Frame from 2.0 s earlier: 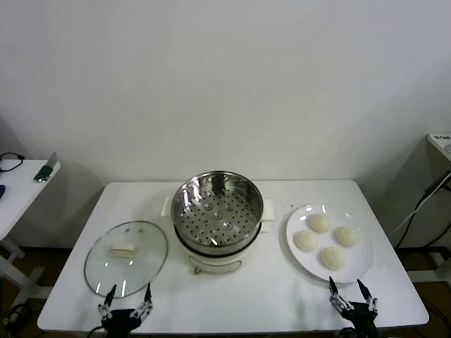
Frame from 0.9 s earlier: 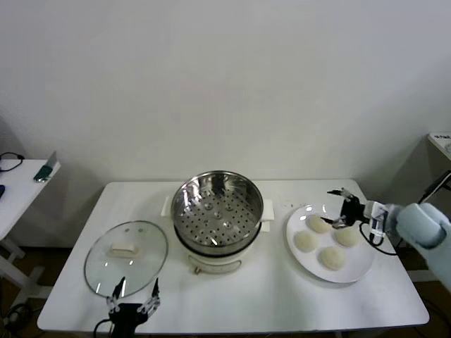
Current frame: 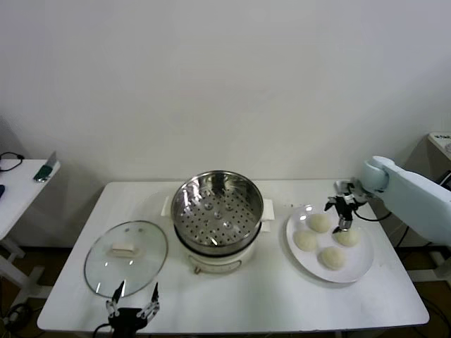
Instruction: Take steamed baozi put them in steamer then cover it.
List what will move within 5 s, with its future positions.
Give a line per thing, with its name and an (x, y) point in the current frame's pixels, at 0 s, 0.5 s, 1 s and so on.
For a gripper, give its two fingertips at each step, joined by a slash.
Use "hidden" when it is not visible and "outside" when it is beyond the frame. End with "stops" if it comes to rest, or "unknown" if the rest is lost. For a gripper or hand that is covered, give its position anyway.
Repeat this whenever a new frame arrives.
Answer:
white baozi: (319, 223) (318, 222) (298, 211) (265, 194) (237, 181) (229, 187) (221, 192) (218, 194) stops
robot's right gripper: (326, 212)/(333, 234) (321, 213)/(328, 234) (315, 209)/(321, 224) (270, 166)/(284, 179) (221, 181)/(240, 186) (211, 189)/(229, 190) (208, 188)/(231, 190) (250, 169)/(276, 179) (308, 195)/(322, 219) (317, 224)/(323, 249) (307, 226)/(310, 250)

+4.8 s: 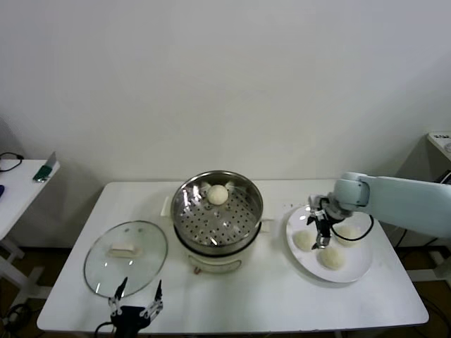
white baozi: (305, 240) (305, 240) (304, 239) (304, 220) (250, 182) (207, 193) (197, 209) stops
robot's right gripper: (310, 226)/(314, 250) (307, 228)/(310, 251) (308, 231)/(310, 250) (304, 207)/(308, 225) (250, 166)/(253, 186) (204, 186)/(208, 206) (198, 202)/(202, 221) (203, 191)/(209, 215) (283, 187)/(292, 212) (329, 224)/(338, 250) (333, 241)/(341, 266)

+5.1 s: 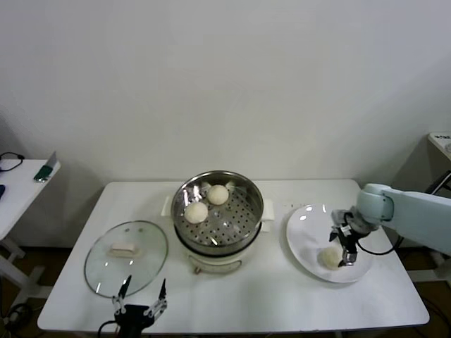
white baozi: (333, 258) (332, 257) (323, 229) (268, 193) (238, 206) (216, 233) stops
white baozi: hidden hidden (347, 236) (347, 236) (347, 236) (347, 236) (347, 236) (347, 236) (347, 236) (346, 229) (345, 223)
robot's right gripper: (333, 243)/(341, 269) (333, 248)/(339, 269) (322, 224)/(331, 243) (259, 175)/(277, 191) (213, 211)/(236, 218) (208, 230)/(230, 235) (212, 213)/(240, 221) (296, 176)/(315, 196) (351, 208)/(362, 232) (353, 222)/(360, 246) (347, 227)/(352, 246)

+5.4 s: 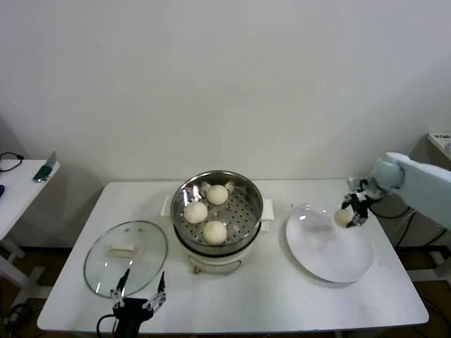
white baozi: (345, 218) (284, 184) (243, 191) (239, 210) stops
robot's left gripper: (129, 268)/(162, 271) (127, 265)/(161, 268) (125, 265)/(159, 268) (125, 265)/(158, 268) (124, 264)/(157, 266) (119, 260)/(153, 262) (114, 254)/(148, 256) (110, 246)/(145, 248) (89, 240)/(123, 247) (103, 243)/(120, 256) (111, 239)/(119, 253)
robot's right gripper: (343, 209)/(349, 227) (287, 161)/(292, 180) (241, 184)/(246, 204) (241, 203)/(246, 222) (239, 194)/(245, 219) (250, 166)/(250, 191) (295, 134)/(279, 153) (339, 158)/(315, 168) (353, 233)/(328, 238) (358, 249)/(331, 251) (364, 253)/(336, 253)

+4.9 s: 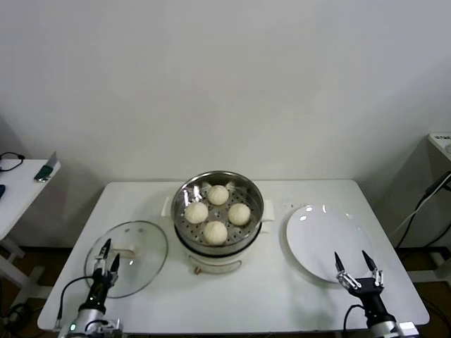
glass lid with white handle: (126, 258) (126, 258) (123, 257) (117, 243) (117, 207) (164, 192) (182, 197) (200, 203) (218, 208) stops
robot's left gripper: (110, 240)/(119, 254) (114, 234)/(120, 245) (117, 238)/(118, 241) (105, 226)/(106, 227) (101, 186)/(102, 188) (146, 168)/(147, 170) (201, 173)/(202, 175) (212, 179)/(212, 180) (210, 183)/(210, 184) (211, 184)/(211, 187) (209, 178)/(213, 194)
robot's right gripper: (363, 252)/(335, 253) (366, 255)/(338, 254) (366, 252)/(338, 251) (368, 251)/(339, 250) (367, 251)/(338, 251) (363, 248)/(334, 248) (367, 244)/(338, 243) (370, 243)/(340, 242) (370, 243)/(341, 241) (368, 243)/(339, 241) (364, 242)/(335, 241)

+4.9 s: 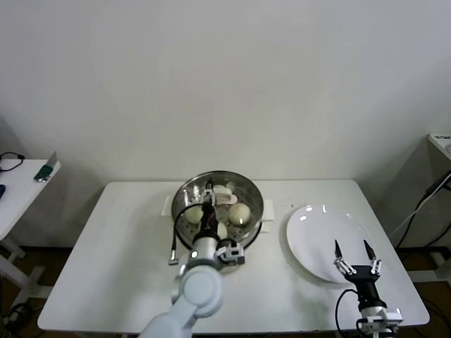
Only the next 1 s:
robot's left gripper: (210, 179)/(213, 192) (197, 177)/(207, 198) (132, 182)/(161, 197)

